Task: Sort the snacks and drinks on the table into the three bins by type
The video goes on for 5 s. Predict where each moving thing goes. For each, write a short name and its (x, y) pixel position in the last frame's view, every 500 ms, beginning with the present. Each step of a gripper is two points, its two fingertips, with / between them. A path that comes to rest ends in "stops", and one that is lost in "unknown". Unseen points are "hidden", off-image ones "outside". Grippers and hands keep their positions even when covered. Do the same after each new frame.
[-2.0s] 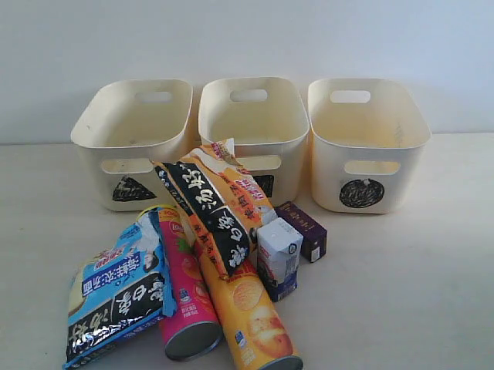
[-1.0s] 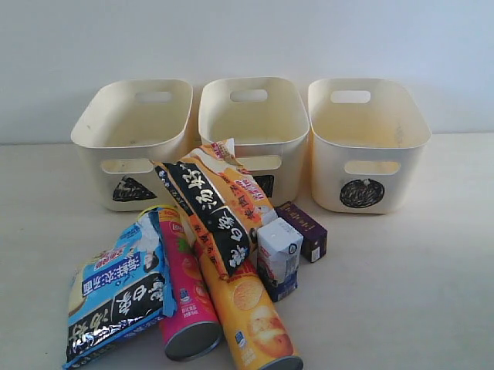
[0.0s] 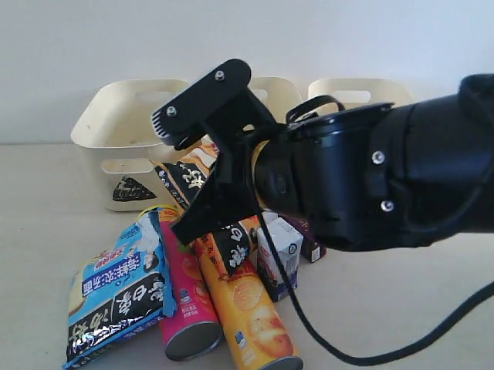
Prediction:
orange noodle packet: (218, 203) (218, 203) (218, 203) (236, 158) (253, 113) (285, 71) (366, 49) (366, 79) (376, 127) (380, 146) hidden
yellow chip can: (246, 305) (246, 305) (246, 305) (250, 303) (254, 301) stops
robot's right gripper: (225, 174)/(225, 174) (173, 220)/(226, 173) (179, 207)/(229, 170) (210, 204)/(238, 187) (200, 164)/(225, 145) (265, 50)/(294, 29) (345, 28)/(371, 18) (351, 76)/(371, 73) (343, 81)/(383, 76) (340, 109)/(340, 109) (228, 206)/(228, 206)

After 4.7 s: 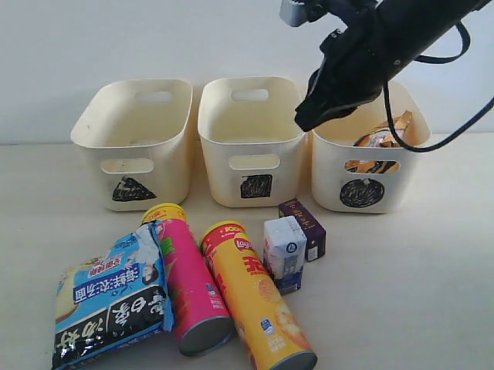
blue noodle packet: (113, 296) (113, 296) (113, 296) (113, 296) (112, 297) (107, 299) (99, 289) (91, 270) (92, 183) (189, 98) (319, 68)
pink chip can: (188, 280) (188, 280) (188, 280) (188, 280) (188, 279) (188, 275) (187, 273) (186, 272) (175, 275) (163, 281) (166, 279)
yellow chip can: (257, 299) (257, 299) (257, 299) (257, 299) (257, 299) (259, 299) (259, 298) (259, 298) (249, 302) (238, 305) (241, 304)
robot's right gripper: (299, 124)/(299, 124) (185, 268)/(185, 268) outside/(118, 313) outside/(99, 310) outside/(86, 315) (133, 346)/(108, 288) (120, 330)/(105, 293) (115, 296)/(110, 278) (107, 210)/(104, 188) (226, 118)/(228, 97) (350, 84)/(356, 68)

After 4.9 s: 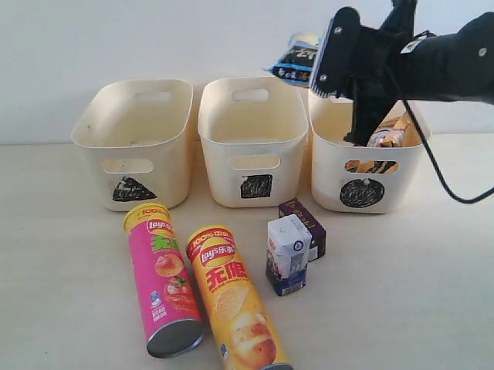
blue noodle packet: (313, 64) (343, 85) (343, 111) stops
white and blue milk carton: (288, 254) (288, 254) (288, 254) (288, 254) (288, 254) (288, 254) (290, 254) (302, 248) (313, 234) (304, 129) (264, 82)
pink chip can: (163, 281) (181, 274) (182, 274) (172, 277) (167, 279) (173, 277) (179, 275) (179, 275) (177, 276) (170, 278) (171, 277)
yellow chip can: (238, 305) (255, 301) (254, 300) (243, 303) (240, 304) (245, 303) (254, 301) (252, 301) (247, 302) (250, 301) (252, 301)
robot's right gripper: (338, 86)/(344, 68) (344, 97)/(353, 88) (334, 73)/(373, 51) (334, 101)/(334, 100) (273, 205)/(306, 175) (271, 230)/(308, 203) (266, 248)/(302, 219) (277, 244)/(297, 228) (287, 221)/(306, 203) (279, 114)/(302, 95) (241, 69)/(265, 54)

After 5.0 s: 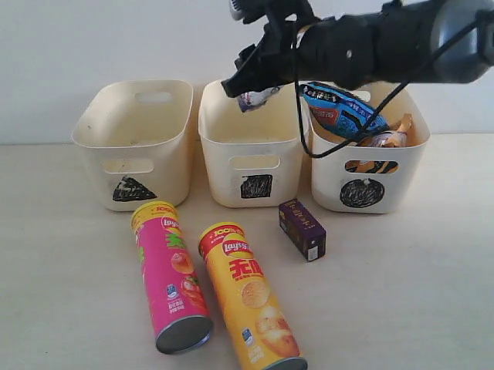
white and blue milk carton: (264, 82) (275, 123) (287, 154) stops
purple drink carton: (302, 230) (302, 230) (302, 230) (302, 230) (302, 230) (302, 230) (298, 207) (287, 151) (276, 95) (255, 119) (232, 150)
robot's right gripper: (241, 69)/(265, 54) (256, 98)/(280, 88) (257, 97)/(286, 84) (274, 137)/(300, 122) (279, 198)/(317, 172) (282, 242)/(316, 217) (299, 240)/(309, 231) (303, 179)/(314, 169) (270, 106)/(283, 98) (241, 110)/(278, 86) (273, 122)/(275, 121)

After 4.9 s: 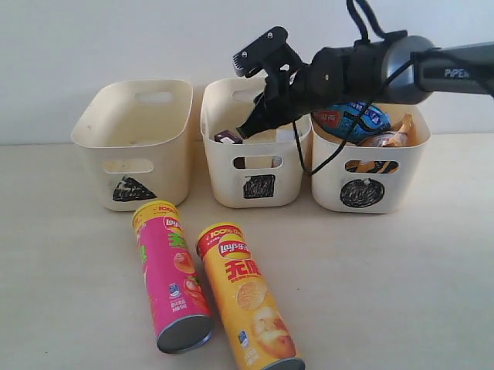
robot's right gripper: (259, 115)/(268, 108) (427, 107)/(428, 107) outside outside outside outside outside outside stops

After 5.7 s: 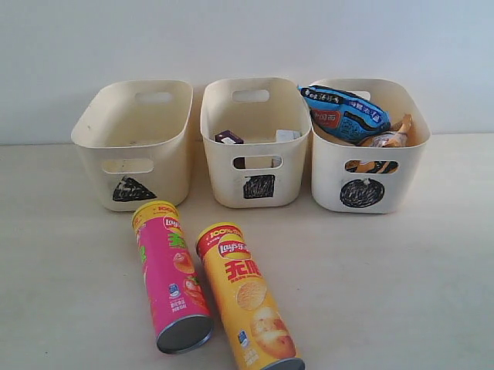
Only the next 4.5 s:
pink chip can: (172, 277) (172, 277) (172, 277) (172, 277) (155, 281) (128, 286) (109, 280) (95, 266) (88, 227) (101, 90)
robot's left gripper: outside (93, 226)/(96, 227) (116, 227)/(172, 236) (126, 233)/(183, 233) (128, 255)/(183, 256) (107, 273)/(163, 282) (105, 283)/(151, 291) (99, 300)/(141, 312) (74, 235)/(119, 251) (83, 61)/(129, 66)

